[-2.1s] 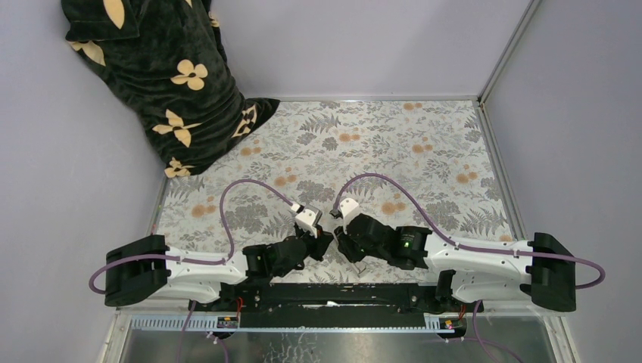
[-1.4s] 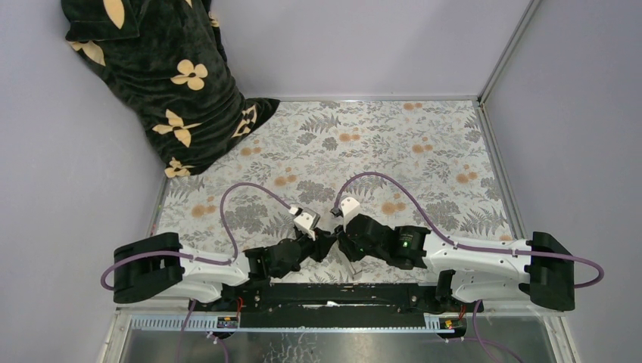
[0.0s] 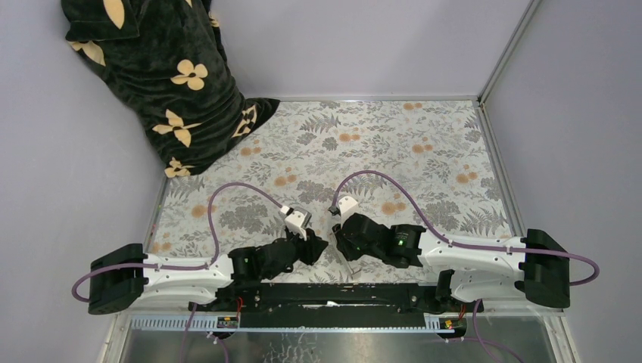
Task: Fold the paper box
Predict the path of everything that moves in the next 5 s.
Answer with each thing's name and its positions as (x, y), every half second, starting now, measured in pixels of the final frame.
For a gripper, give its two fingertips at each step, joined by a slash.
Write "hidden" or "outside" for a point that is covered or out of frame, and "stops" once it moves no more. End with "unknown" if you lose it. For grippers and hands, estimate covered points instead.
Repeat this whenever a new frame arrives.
robot's left gripper: (323, 239)/(328, 242) (327, 237)/(332, 240) (328, 234)/(332, 237) (331, 239)/(335, 241) (335, 238)/(338, 240) (338, 240)/(342, 241) (339, 240)/(342, 241) (333, 242)/(336, 244) (332, 243)/(335, 245) (336, 242)/(338, 243) (337, 238)/(339, 239)

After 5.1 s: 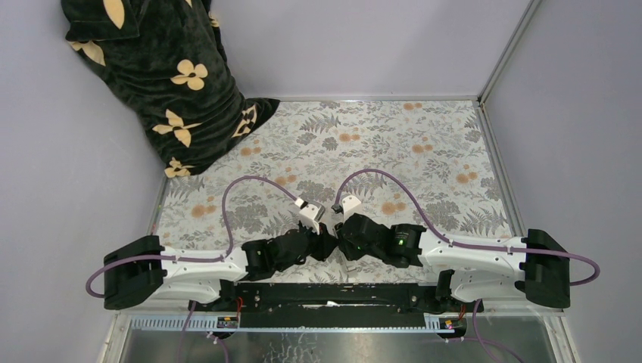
robot's left gripper: (337, 239)/(340, 241) (343, 238)/(345, 240) (346, 237)/(348, 238) stops
robot's right gripper: (341, 248)/(346, 245) (343, 247)/(348, 244) (345, 247)/(351, 243) (347, 249)/(354, 244) (350, 251)/(355, 247) (350, 264)/(351, 263) (351, 264)/(353, 263) (348, 266)/(350, 264) (348, 266)/(349, 265) (348, 266)/(349, 265) (352, 263)/(356, 260)

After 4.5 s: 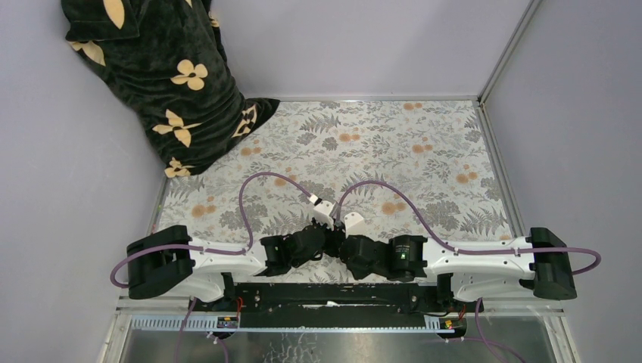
robot's left gripper: (349, 237)/(351, 238) (351, 237)/(353, 238) (351, 237)/(353, 238) (351, 237)/(353, 238) (351, 237)/(353, 238) (351, 237)/(353, 238) (351, 237)/(352, 238) (352, 236)/(353, 237) (354, 236)/(355, 236) (351, 235)/(353, 236) (332, 246)/(335, 247)
robot's right gripper: (348, 266)/(349, 265) (352, 263)/(356, 260) (356, 253)/(363, 249) (353, 243)/(361, 240) (352, 243)/(360, 240) (349, 246)/(365, 240) (348, 246)/(360, 242) (349, 247)/(363, 242) (349, 252)/(363, 247) (350, 249)/(359, 247) (359, 246)/(367, 244)

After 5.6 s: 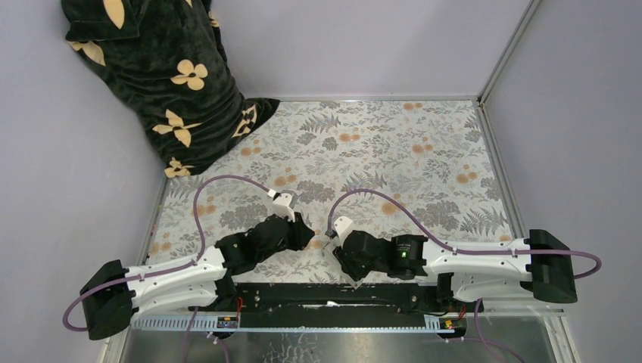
white paper box: (343, 263) (342, 268) (339, 268) (338, 267) (338, 267) (337, 267) (336, 264) (331, 249) (333, 233) (340, 232) (343, 232)
robot's left gripper: (311, 232)/(315, 233) (316, 242)/(319, 244) (317, 257)/(318, 257) (316, 253)/(317, 253) (318, 253)/(319, 254) (317, 255)/(318, 256) (319, 254)/(319, 254) (307, 240)/(312, 241) (296, 242)/(301, 243) (297, 237)/(302, 238) (301, 222)/(306, 222)
robot's right gripper: (343, 269)/(349, 262) (343, 275)/(348, 268) (339, 274)/(344, 267) (336, 274)/(341, 267) (335, 275)/(340, 267) (335, 275)/(340, 268) (335, 274)/(340, 267) (336, 261)/(342, 254) (338, 246)/(348, 231) (344, 234)/(360, 225) (374, 251)/(385, 250)

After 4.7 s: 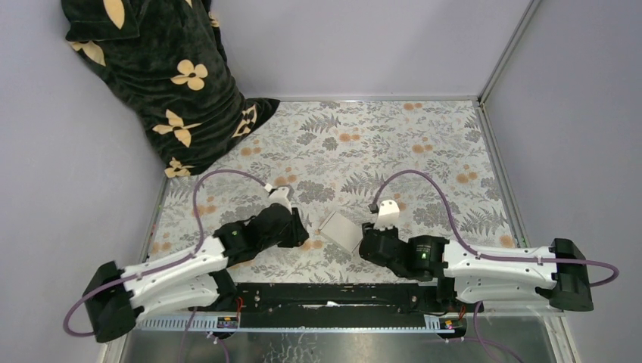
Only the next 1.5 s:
white paper box: (342, 232) (343, 232) (341, 223) (339, 214)
robot's left gripper: (302, 234)/(308, 234) (306, 215)/(310, 215) (315, 215)/(318, 215) (310, 208)/(314, 208)
robot's right gripper: (363, 241)/(375, 238) (371, 246)/(381, 247) (359, 234)/(369, 235) (364, 208)/(379, 208)

